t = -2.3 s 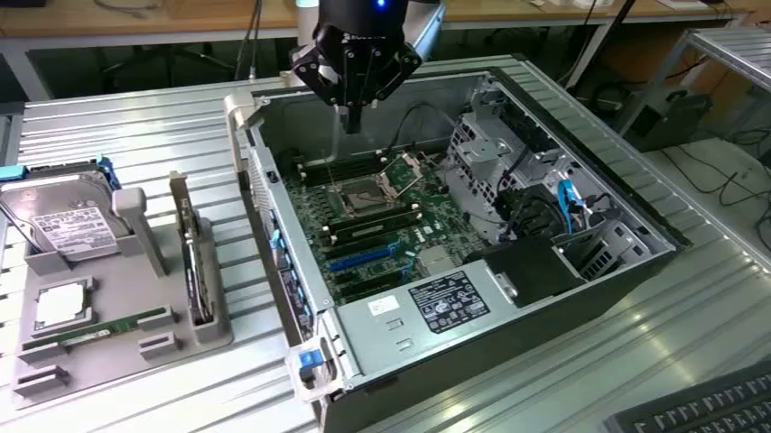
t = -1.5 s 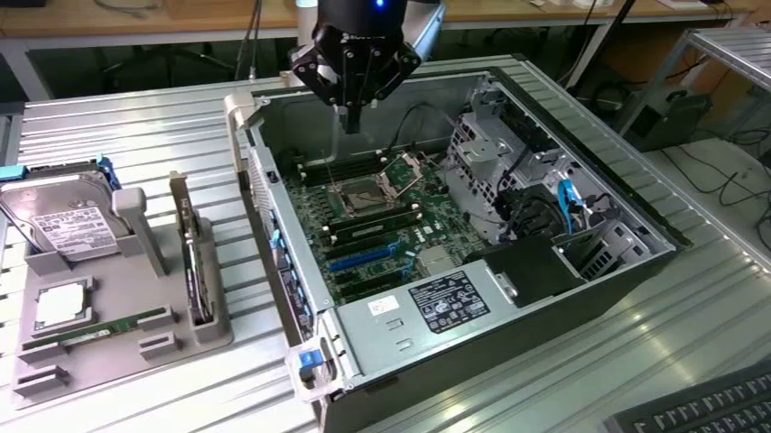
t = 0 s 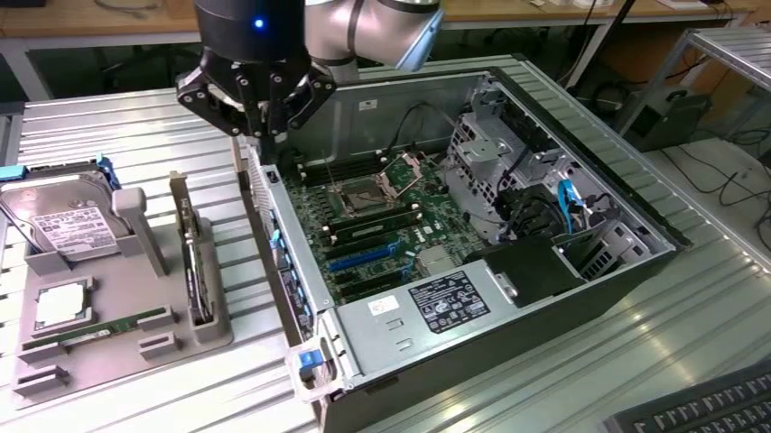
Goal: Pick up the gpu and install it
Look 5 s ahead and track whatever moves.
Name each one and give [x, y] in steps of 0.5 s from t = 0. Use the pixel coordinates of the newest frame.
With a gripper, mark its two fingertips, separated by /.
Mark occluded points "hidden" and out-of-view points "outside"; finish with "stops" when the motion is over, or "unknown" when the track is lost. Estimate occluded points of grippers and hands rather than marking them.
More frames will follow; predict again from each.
gripper: [277, 156]/[276, 156] [247, 171]/[246, 171] [217, 183]/[217, 183] [194, 193]/[193, 193] [182, 197]/[181, 197] [182, 197]/[181, 197] [182, 197]/[181, 197] [191, 196]/[172, 199] [198, 199]/[168, 204] [199, 206]/[170, 211] [201, 214]/[173, 219]

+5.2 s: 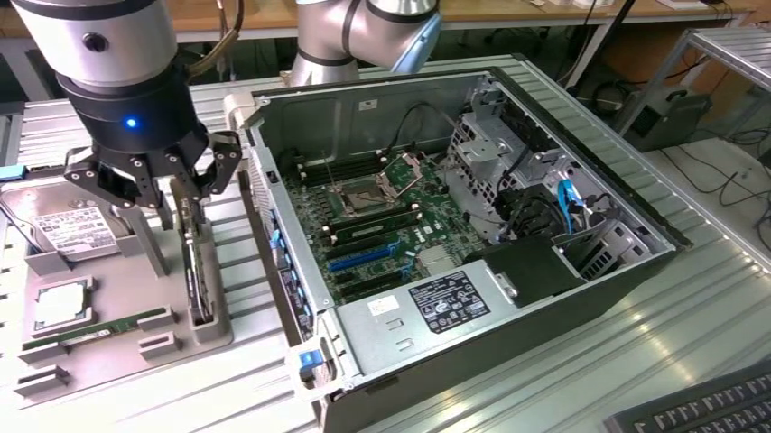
gripper: [201, 219]/[173, 224] [200, 228]/[172, 233] [198, 237]/[171, 243] [197, 244]/[171, 250] [199, 249]/[173, 255] [201, 253]/[175, 259] [203, 255]/[177, 260] [204, 258]/[179, 263] [205, 262]/[181, 267] stops

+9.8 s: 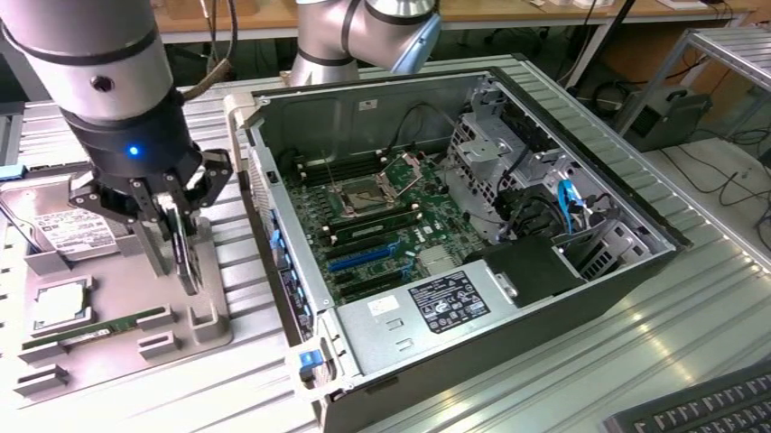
graphics card: [181, 233] [182, 218] [184, 203] [186, 188] [204, 168] [227, 154] [253, 144] [285, 142] [318, 141] [339, 143] [360, 145]
gripper: [189, 230]/[172, 234] [185, 215]/[167, 219] [187, 199]/[169, 202] [195, 183]/[176, 186] [210, 164]/[191, 167] [236, 140]/[216, 144] [261, 135]/[242, 138] [289, 131]/[271, 134] [321, 130]/[304, 132] [343, 132]/[327, 134] [364, 136]/[349, 138]

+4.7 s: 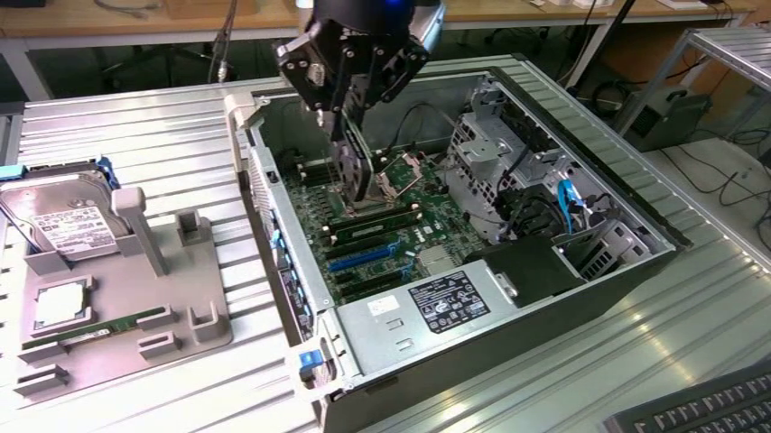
graphics card: [348, 143] [368, 147] [388, 150] [407, 154] [408, 155] [409, 155] [408, 152] [407, 150] [406, 148] stops
gripper: [351, 133]/[336, 136] [374, 138]/[359, 140] [393, 143]/[379, 145] [416, 147]/[403, 149] stops

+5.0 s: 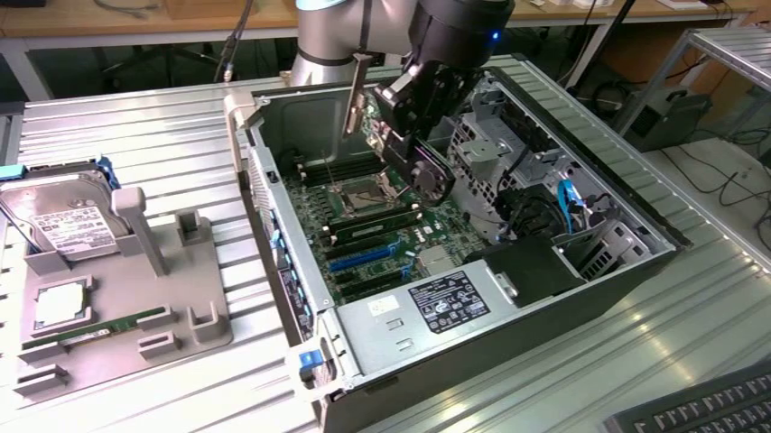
graphics card: [402, 146] [400, 147] [398, 148] [396, 150] [394, 152] [394, 154] [393, 157] [393, 159] [392, 161] stops
gripper: [414, 148]/[404, 153] [413, 148]/[404, 155] [411, 149]/[404, 156] [410, 150]/[404, 158] [409, 151]/[405, 160] [409, 152]/[406, 161] [408, 153]/[407, 163] [408, 154]/[409, 164] stops

